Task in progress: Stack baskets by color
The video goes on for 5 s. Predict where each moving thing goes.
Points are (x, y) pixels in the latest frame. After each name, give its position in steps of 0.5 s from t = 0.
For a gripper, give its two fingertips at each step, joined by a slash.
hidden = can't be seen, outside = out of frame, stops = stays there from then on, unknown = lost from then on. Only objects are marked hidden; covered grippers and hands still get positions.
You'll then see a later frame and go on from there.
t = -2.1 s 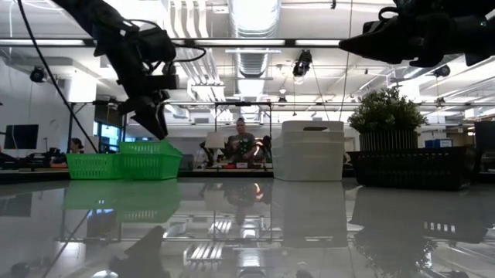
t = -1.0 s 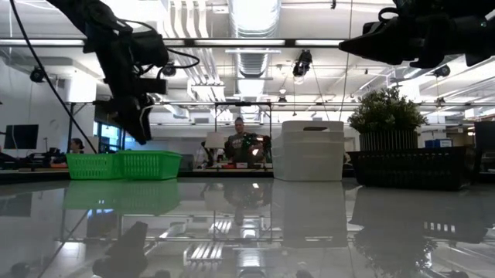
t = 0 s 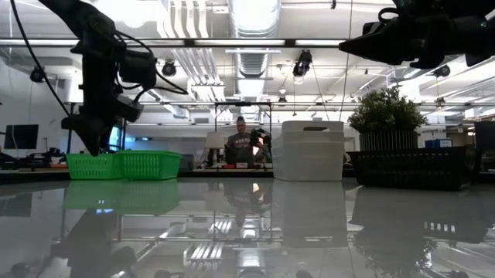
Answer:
green plastic basket: (97, 166) (101, 159) (104, 153) (107, 146) (121, 144) (135, 142) (147, 141) (148, 149) (149, 157) (149, 161) (149, 161)
robot's left gripper: (104, 147)/(96, 153) (102, 151)/(94, 158) (94, 158)/(91, 161) (104, 141)/(104, 141) (144, 109)/(144, 109) (146, 122)/(146, 122) (144, 132)/(143, 132) (146, 130)/(143, 131) (183, 102)/(184, 103) (214, 75)/(215, 76) (210, 76)/(211, 78)
robot's right gripper: (341, 46)/(341, 46) (342, 46)/(341, 46) (342, 46)/(341, 46) (341, 46)/(341, 45) (341, 44)/(340, 44) (341, 45)/(341, 45) (341, 46)/(341, 46) (341, 46)/(341, 46) (340, 48)/(340, 49) (328, 65)/(327, 66) (352, 101)/(352, 102)

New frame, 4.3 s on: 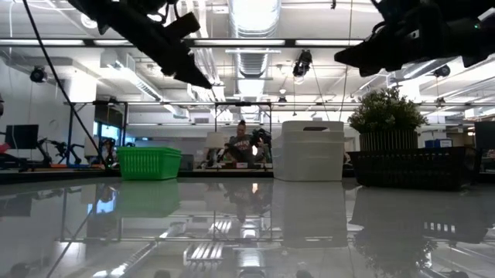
black plastic basket: (412, 168) (412, 168) (412, 168) (412, 168) (411, 160) (411, 152) (409, 139) (414, 112) (442, 117) (445, 129) (438, 132)
robot's left gripper: (207, 85)/(208, 86) (212, 72)/(213, 74) (209, 76)/(210, 78) (198, 87)/(199, 89) (191, 80)/(193, 81) stops
robot's right gripper: (337, 56)/(337, 56) (332, 88)/(332, 89) (388, 113)/(389, 113) (385, 124)/(390, 126) (391, 151)/(400, 151) (389, 162)/(390, 162) (389, 130)/(389, 130) (394, 105)/(394, 104) (429, 110)/(429, 110) (428, 121)/(428, 121) (415, 121)/(416, 119)

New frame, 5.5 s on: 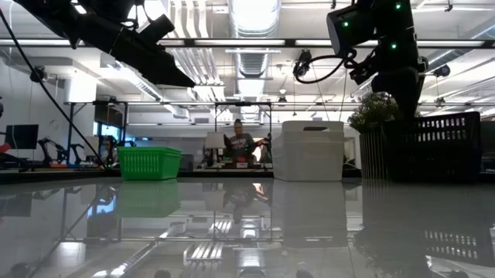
black plastic basket: (432, 134) (432, 146) (433, 158) (433, 162) (433, 162) (428, 156) (423, 162) stops
black plastic basket: (433, 165) (433, 165) (433, 165) (433, 165) (433, 165) (426, 166) stops
robot's left gripper: (191, 82)/(192, 83) (191, 82)/(192, 83) (190, 82)/(192, 84) (190, 82)/(192, 84) (191, 82)/(192, 84) (190, 82)/(192, 84) (190, 83)/(192, 84) (161, 62)/(158, 62) (130, 59)/(128, 58) (132, 74)/(129, 72) (133, 77)/(131, 75)
robot's right gripper: (411, 118)/(412, 116) (417, 124)/(417, 124) (422, 137)/(422, 137) (414, 140)/(414, 140) (417, 131)/(417, 131) (434, 156)/(434, 156) (390, 139)/(390, 139) (342, 77)/(342, 77) (379, 71)/(379, 71) (384, 89)/(384, 89) (380, 95)/(380, 95)

